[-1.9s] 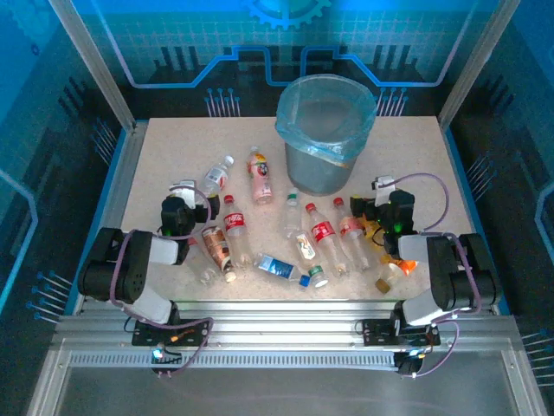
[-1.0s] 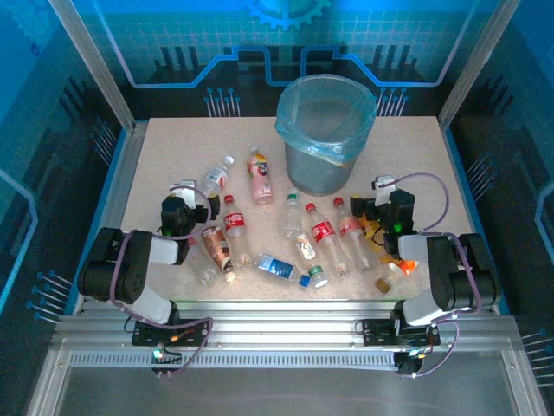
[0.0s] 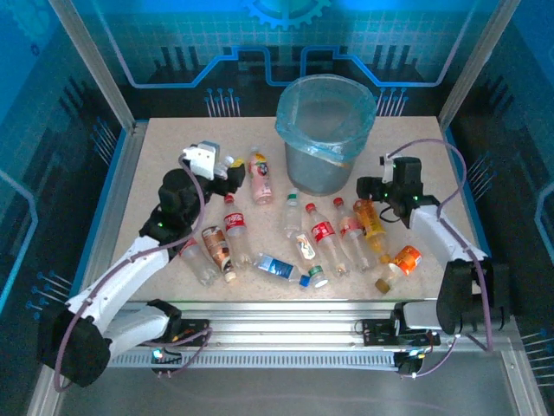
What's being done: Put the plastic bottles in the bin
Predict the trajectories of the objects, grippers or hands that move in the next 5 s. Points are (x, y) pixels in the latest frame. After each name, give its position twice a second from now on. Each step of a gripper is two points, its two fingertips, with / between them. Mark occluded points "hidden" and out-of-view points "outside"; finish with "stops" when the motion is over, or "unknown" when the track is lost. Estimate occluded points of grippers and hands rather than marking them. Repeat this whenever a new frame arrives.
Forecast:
yellow-label plastic bottle: (371, 229) (371, 229) (372, 229) (372, 229) (372, 229) (373, 228) (375, 226) (382, 218) (391, 195) (381, 154) (338, 104)
robot's left gripper: (210, 150)/(239, 159) (271, 191)/(292, 210) (277, 192)/(299, 211) (273, 193)/(296, 210) (273, 187)/(296, 204) (271, 183)/(295, 199) (279, 182)/(303, 197) (287, 168)/(311, 186) (293, 156)/(317, 174) (297, 128)/(322, 149) (261, 108)/(292, 119)
robot's right gripper: (363, 184)/(389, 184) (357, 207)/(382, 209) (355, 210)/(379, 211) (353, 205)/(376, 206) (353, 207)/(376, 208) (354, 210)/(377, 211) (358, 212)/(373, 212) (368, 198)/(383, 200) (381, 169)/(397, 171) (377, 134)/(396, 132) (324, 76)/(343, 70)

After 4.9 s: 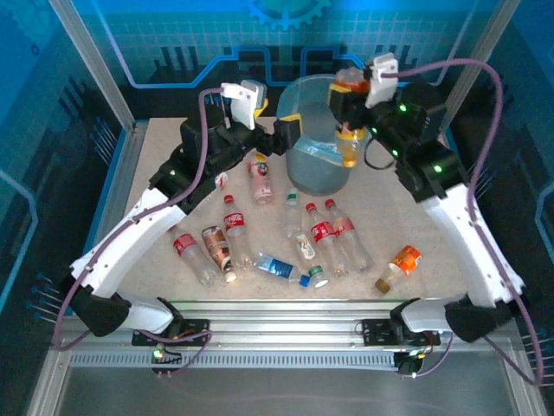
yellow-label plastic bottle: (349, 114) (307, 76) hidden hidden hidden hidden hidden hidden hidden hidden hidden
orange-label plastic bottle: (399, 268) (399, 268) (399, 268) (399, 268) (399, 268) (399, 268) (399, 268) (399, 268) (398, 267) (400, 253) (398, 244)
robot's left gripper: (267, 102)/(298, 116) (258, 95)/(286, 99) (263, 111)/(288, 112) (266, 127)/(289, 128) (267, 126)/(290, 129) (296, 163)/(317, 183) (342, 215)/(354, 244) (363, 233)/(378, 257) (366, 233)/(381, 256) (365, 227)/(382, 250) (364, 222)/(382, 246)
robot's right gripper: (335, 87)/(355, 81) (289, 50)/(306, 43) (287, 89)/(307, 83) (299, 88)/(320, 82) (301, 91)/(323, 86) (349, 145)/(374, 144) (403, 210)/(431, 227) (398, 236)/(422, 257) (394, 243)/(413, 257) (403, 226)/(421, 239) (399, 229)/(423, 245)

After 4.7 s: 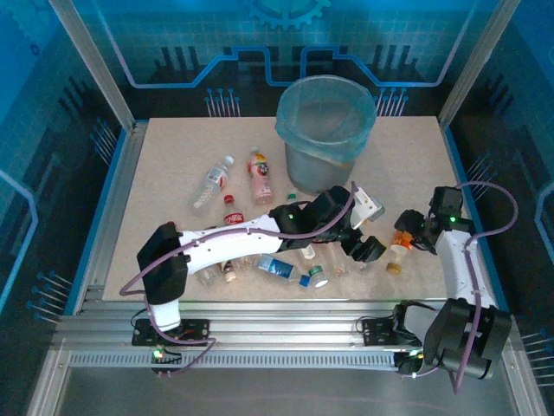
orange-label plastic bottle: (401, 246) (396, 242) (392, 237) (391, 234) (393, 224) (386, 205) (364, 190) (343, 175) (330, 155) (320, 135) (310, 115)
robot's left gripper: (365, 223)/(383, 247) (364, 223)/(382, 246) (370, 221)/(389, 243) (375, 219)/(394, 241) (383, 209)/(402, 232) (374, 173)/(396, 199) (339, 149)/(364, 176) (304, 124)/(333, 148) (266, 102)/(298, 114) (241, 99)/(270, 99) (252, 108)/(278, 105)
robot's right gripper: (403, 225)/(424, 239) (397, 227)/(420, 243) (391, 219)/(411, 233) (390, 216)/(404, 228) (392, 211)/(402, 223) (397, 174)/(411, 184) (382, 161)/(398, 169) (355, 142)/(376, 144) (314, 98)/(338, 95) (298, 64)/(321, 61) (303, 83)/(322, 79)

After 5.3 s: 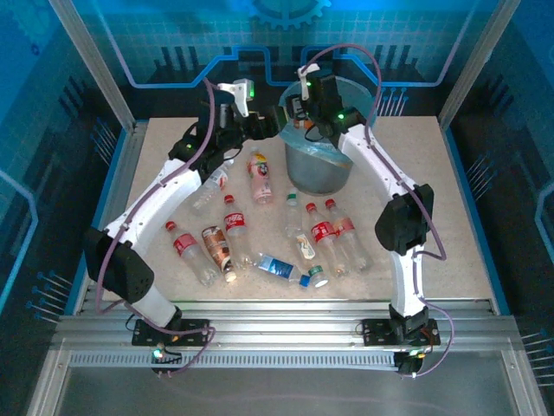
orange-label plastic bottle: (304, 119) (306, 127) (307, 136) stops
robot's left gripper: (257, 115)/(282, 112) (252, 120)/(277, 115) (257, 119)/(282, 115) (261, 117)/(286, 113) (262, 114)/(288, 109) (264, 115)/(291, 115) (291, 170)/(311, 191) (321, 179)/(338, 206) (320, 198)/(337, 221) (321, 203)/(338, 225) (318, 203)/(337, 221)
robot's right gripper: (293, 101)/(310, 96) (288, 110)/(306, 106) (287, 109)/(309, 104) (291, 102)/(314, 97) (294, 100)/(318, 95) (308, 106)/(333, 99) (342, 207)/(363, 202) (341, 217)/(362, 213) (338, 219)/(360, 215) (336, 223)/(359, 219) (337, 223)/(359, 220)

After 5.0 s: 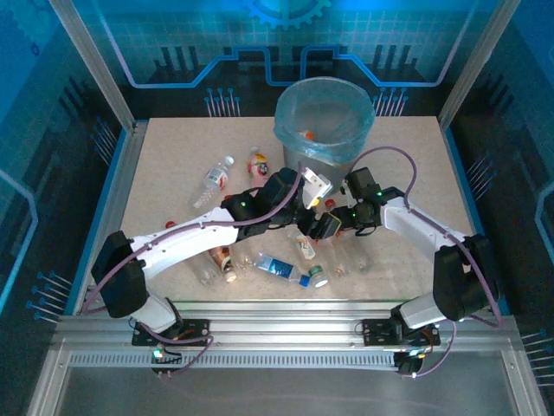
clear bottle with red cap and label: (349, 235) (350, 235) (351, 236) (352, 236) (358, 236) (368, 228) (359, 196) (336, 146) (316, 110) (305, 98) (305, 109)
robot's left gripper: (318, 203)/(337, 221) (311, 203)/(332, 220) (310, 201)/(330, 218) (307, 198)/(328, 215) (306, 197)/(327, 214) (305, 194)/(326, 211) (290, 169)/(313, 186) (266, 139)/(293, 153) (268, 119)/(295, 127) (269, 134)/(294, 141) (263, 144)/(287, 151)
robot's right gripper: (337, 223)/(359, 220) (337, 226)/(359, 223) (342, 224)/(364, 221) (334, 218)/(357, 216) (340, 219)/(358, 218) (351, 214)/(367, 214) (359, 195)/(377, 194) (324, 133)/(343, 126) (296, 79)/(315, 73) (297, 72)/(315, 69) (291, 76)/(309, 76)

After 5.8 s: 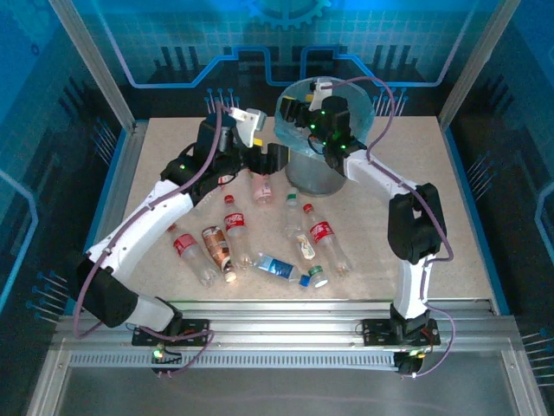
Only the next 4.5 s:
clear Coca-Cola bottle: (327, 241) (327, 241) (327, 241) (327, 241) (327, 241) (330, 241) (332, 241) (334, 240) (339, 235) (348, 223)
robot's left gripper: (261, 143)/(286, 150) (259, 141)/(284, 148) (253, 138)/(279, 145) (232, 183)/(259, 189) (242, 213)/(265, 217) (260, 218)/(283, 224) (260, 212)/(283, 219) (255, 202)/(280, 209) (253, 187)/(278, 197) (257, 155)/(283, 166)
robot's right gripper: (285, 99)/(306, 98) (285, 101)/(305, 100) (293, 85)/(317, 86) (271, 161)/(292, 148) (310, 214)/(331, 204) (314, 224)/(335, 215) (318, 225)/(337, 219) (319, 228)/(338, 222) (327, 224)/(343, 219) (332, 192)/(350, 185)

